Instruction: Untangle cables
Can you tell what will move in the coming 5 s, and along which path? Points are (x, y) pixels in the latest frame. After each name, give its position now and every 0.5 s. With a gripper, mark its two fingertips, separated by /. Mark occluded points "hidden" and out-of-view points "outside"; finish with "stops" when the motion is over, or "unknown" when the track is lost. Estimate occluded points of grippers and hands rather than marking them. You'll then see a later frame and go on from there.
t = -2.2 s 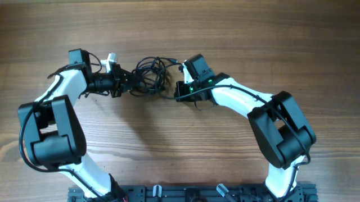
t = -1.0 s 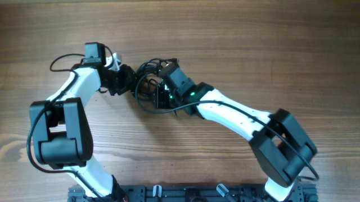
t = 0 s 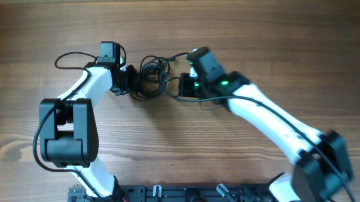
thin black USB cable: (157, 73) (223, 67) (289, 52) (318, 72) (318, 71) (321, 69) stops
robot's left gripper: (136, 85)/(139, 83) (136, 85)/(138, 83) (136, 85)/(138, 83) (136, 84)/(139, 83) (132, 86)/(144, 77) (133, 79)/(146, 73) (138, 77)/(140, 77) (137, 78)/(141, 76) (138, 78)/(140, 76) (138, 74)/(138, 74) (137, 74)/(137, 74)
robot's right gripper: (181, 87)/(181, 87) (252, 87)/(253, 87) (311, 62)/(311, 63) (335, 77)/(336, 77) (312, 65)/(338, 78) (263, 56)/(290, 62) (240, 57)/(265, 61) (240, 57)/(265, 61) (240, 56)/(265, 61) (240, 55)/(265, 59) (207, 65)/(225, 76)

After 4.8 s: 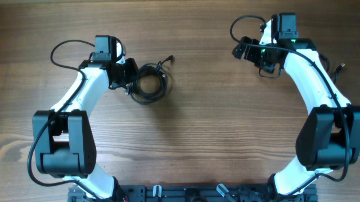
long thick black cable: (150, 82) (150, 82) (150, 82) (161, 86) (179, 91) (187, 93) (187, 93) (187, 94) (187, 96) (188, 101) (190, 110)
short black cable: (148, 84) (148, 84) (148, 84) (159, 88) (177, 93) (184, 95) (184, 95) (184, 97) (184, 98) (185, 103) (187, 111)
robot's left gripper: (137, 74)/(137, 74) (136, 75)/(139, 74) (137, 76)/(137, 76) (137, 76)/(137, 76) (151, 77)/(155, 75) (168, 86)/(174, 86) (165, 85)/(170, 85) (165, 84)/(170, 84) (164, 85)/(170, 85) (164, 85)/(170, 85) (163, 89)/(169, 89)
robot's right gripper: (233, 52)/(255, 62) (178, 82)/(179, 82) (149, 95)/(151, 95) (190, 95)/(190, 95) (188, 81)/(191, 81) (178, 74)/(182, 74) (179, 70)/(183, 70) (182, 76)/(183, 76) (183, 76)/(187, 76) (183, 81)/(183, 81) (181, 97)/(182, 97)

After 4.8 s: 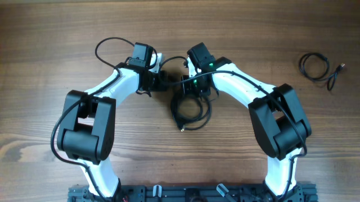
long thick black cable: (191, 109) (189, 113) (190, 113) (184, 107) (184, 107) (184, 107) (182, 106) (177, 102) (177, 102) (180, 104) (198, 109)
short black cable: (188, 110) (186, 113) (187, 113) (181, 108) (181, 108) (181, 108) (179, 106) (173, 103) (173, 103) (177, 104) (194, 110)
robot's left gripper: (164, 85)/(170, 84) (168, 89)/(174, 91) (174, 92)/(174, 92) (166, 87)/(166, 88) (166, 87)/(166, 87) (166, 87)/(166, 87) (170, 86)/(171, 86) (158, 84)/(159, 84) (158, 84)/(159, 84) (158, 84)/(160, 84) (178, 87)/(179, 88)
robot's right gripper: (183, 95)/(183, 95) (179, 99)/(180, 99) (181, 99)/(181, 99) (174, 97)/(179, 96) (175, 88)/(179, 87) (175, 91)/(177, 90) (176, 91)/(176, 91) (168, 98)/(168, 98) (187, 90)/(187, 90) (195, 86)/(199, 86) (182, 87)/(188, 88)

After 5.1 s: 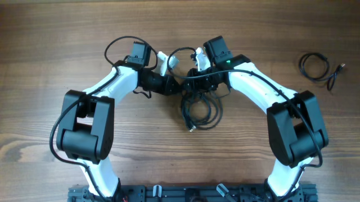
long thick black cable: (202, 110) (211, 102) (211, 102) (207, 99) (199, 91) (190, 82) (187, 70) (186, 72) (185, 74) stops
short black cable: (198, 111) (208, 103) (207, 103) (204, 100) (196, 92) (187, 83) (183, 72) (182, 72) (180, 73) stops
robot's left gripper: (182, 89)/(183, 89) (186, 90)/(187, 91) (175, 89)/(182, 91) (172, 89)/(179, 91) (170, 88)/(184, 91) (162, 80)/(180, 81) (163, 80)/(169, 80) (142, 81)/(154, 78) (142, 81)/(156, 77) (148, 80)/(162, 76) (148, 81)/(162, 76)
robot's right gripper: (181, 87)/(187, 88) (180, 81)/(187, 83) (179, 81)/(187, 83) (177, 80)/(182, 82) (170, 70)/(170, 70) (164, 54)/(164, 54) (169, 41)/(169, 41) (173, 36)/(173, 36) (189, 61)/(189, 61) (201, 96)/(201, 96) (204, 92)/(204, 92)

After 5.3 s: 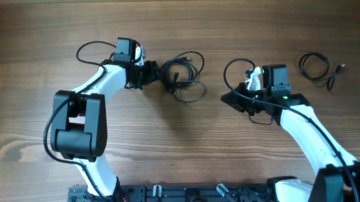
long thick black cable: (184, 76) (191, 77) (192, 84) (194, 91) (193, 95) (191, 95) (174, 80) (174, 66) (181, 60) (195, 56) (186, 64)
short black cable: (178, 74) (182, 74) (186, 76) (189, 78) (192, 83) (191, 85) (184, 85) (185, 92) (187, 94) (199, 90) (193, 86)
robot's left gripper: (149, 80)/(162, 74) (165, 79)/(180, 77) (176, 82)/(189, 82) (170, 81)/(185, 81) (166, 79)/(182, 78) (166, 79)/(182, 78) (150, 77)/(167, 72) (150, 79)/(162, 69) (161, 78)/(168, 79) (178, 86)/(185, 100) (185, 85)/(187, 87)
robot's right gripper: (222, 98)/(222, 98) (225, 94)/(239, 99) (193, 93)/(209, 92) (189, 91)/(201, 92) (185, 106)/(197, 106) (193, 104)/(193, 104) (182, 89)/(183, 89) (178, 70)/(178, 70) (184, 64)/(185, 64) (195, 55)/(195, 55) (191, 64)/(191, 64)

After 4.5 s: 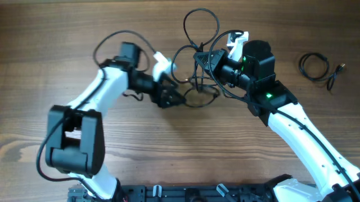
long thick black cable: (195, 56) (186, 64) (181, 81) (181, 93) (183, 93) (181, 94) (173, 102) (178, 103) (178, 100) (177, 99) (172, 98)
short black cable: (199, 90) (193, 86) (173, 78) (161, 74) (161, 75) (158, 77) (153, 89) (162, 100) (162, 92) (162, 91) (147, 90)
robot's left gripper: (178, 86)/(185, 100) (185, 85)/(187, 87) (144, 73)/(145, 72) (139, 72)/(141, 72) (139, 72)/(141, 72) (139, 72)/(141, 72) (149, 73)/(162, 74) (135, 74)/(158, 73) (137, 92)/(149, 80) (157, 114)/(162, 91) (140, 98)/(140, 98)
robot's right gripper: (195, 55)/(195, 55) (191, 64)/(191, 64) (184, 89)/(189, 92) (186, 98)/(202, 100) (153, 103)/(167, 99) (156, 108)/(156, 107) (154, 107)/(154, 107) (168, 97)/(168, 97) (171, 93)/(171, 93) (171, 92)/(171, 92) (176, 87)/(176, 87)

